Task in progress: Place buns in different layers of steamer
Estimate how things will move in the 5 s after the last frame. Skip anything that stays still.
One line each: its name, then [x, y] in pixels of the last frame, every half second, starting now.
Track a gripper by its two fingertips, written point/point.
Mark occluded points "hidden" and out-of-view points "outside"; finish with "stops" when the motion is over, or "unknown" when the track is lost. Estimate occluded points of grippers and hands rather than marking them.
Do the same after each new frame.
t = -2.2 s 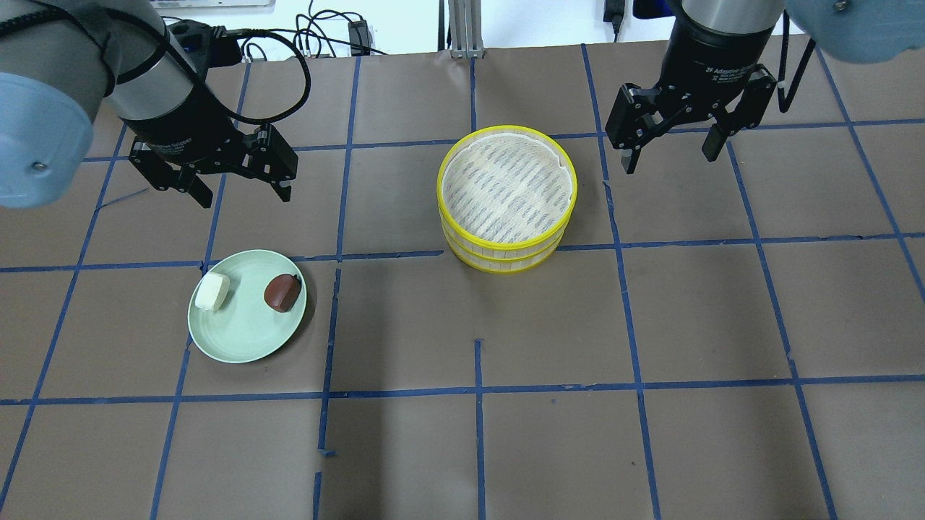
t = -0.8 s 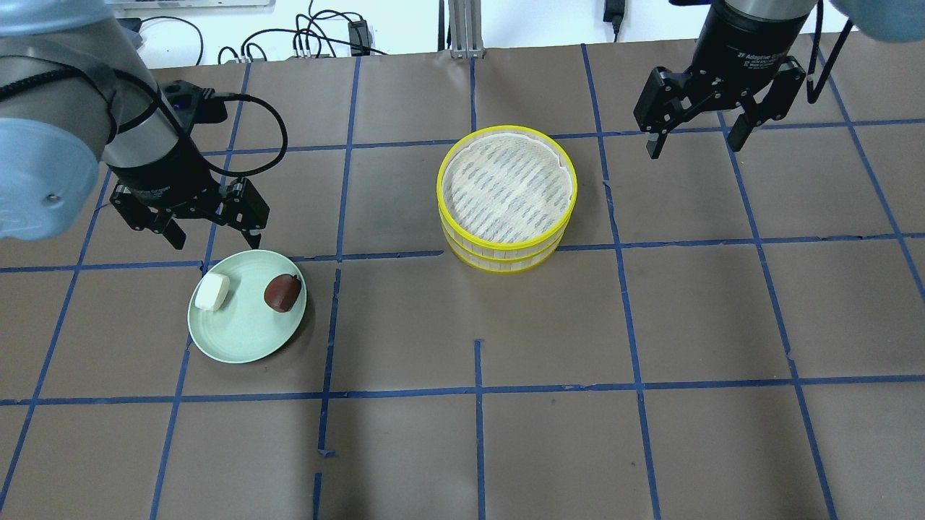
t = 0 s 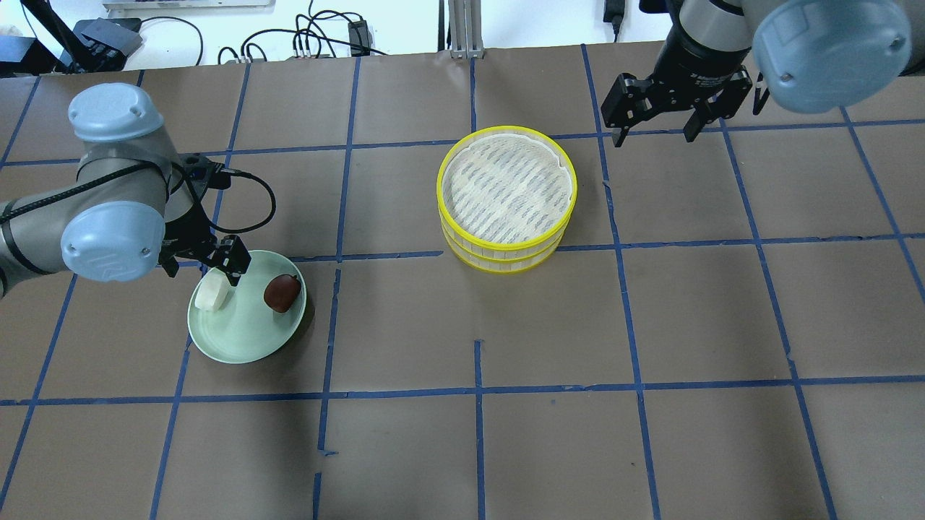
white bun: [212, 292] [212, 293] [211, 293] [208, 292] [201, 278] [221, 241] [322, 194] [436, 174] [470, 188] [465, 193] [462, 194]
yellow-rimmed steamer tray: [506, 191] [506, 191] [506, 191] [506, 190] [507, 188] [540, 171] [623, 154] [672, 164] [675, 170] [671, 167] [616, 154]
robot's left gripper: [179, 276]/[236, 283] [180, 283]/[233, 291] [187, 284]/[236, 294] [198, 288]/[228, 295] [201, 270]/[205, 271] [217, 235]/[221, 235] [310, 186]/[315, 185] [438, 160]/[442, 158] [469, 185]/[488, 177] [422, 179]/[474, 170] [324, 223]/[376, 228]
robot's right gripper: [619, 142]/[685, 138] [564, 137]/[622, 133] [548, 154]/[599, 150] [552, 175]/[585, 172] [568, 178]/[573, 178] [598, 158]/[604, 158] [695, 131]/[700, 130] [738, 141]/[744, 139] [739, 146]/[745, 145] [739, 146]/[744, 145] [687, 132]/[693, 131]

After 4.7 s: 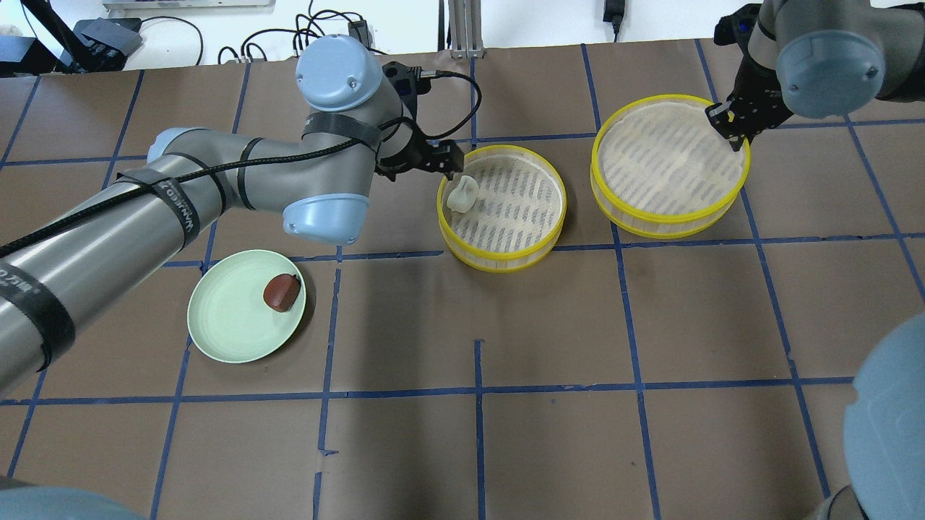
brown bun: [282, 292] [282, 292] [282, 292] [282, 292] [282, 292] [279, 295] [277, 298] [274, 280] [282, 258] [377, 198] [451, 168]
yellow-rimmed steamer tray: [669, 166] [593, 148] [528, 152] [504, 168] [500, 181] [500, 186] stops
robot's left gripper: [390, 181]/[442, 181] [291, 244]/[343, 249] [230, 284]/[283, 287] [233, 277]/[285, 277] [247, 274]/[297, 272] [257, 285]/[298, 283] [270, 295]/[293, 294] [273, 277]/[278, 277] [296, 238]/[301, 238] [383, 176]/[388, 173] [452, 154]/[456, 150]
robot's right gripper: [730, 144]/[736, 143] [662, 133]/[668, 133] [593, 154]/[598, 155] [565, 173]/[571, 173] [566, 181]/[571, 181] [566, 186]/[572, 186] [565, 184]/[573, 185] [555, 163]/[595, 166] [594, 116]/[659, 126] [628, 111]/[702, 112] [650, 130]/[727, 126]

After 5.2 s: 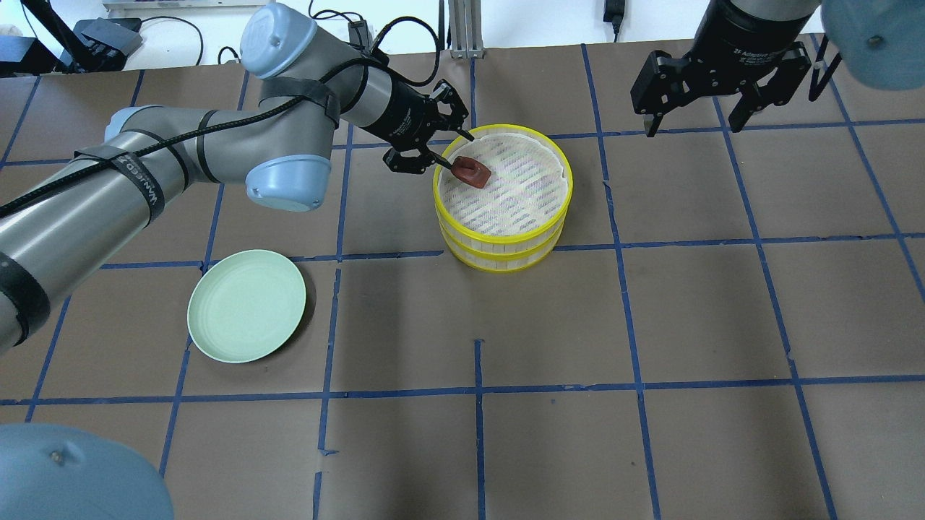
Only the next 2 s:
brown bun: [470, 172] [478, 155] stops
robot's left gripper: [453, 162]/[470, 139] [435, 167]/[475, 128] [362, 164]/[413, 151] [278, 172]/[338, 165] [236, 198]/[305, 194]

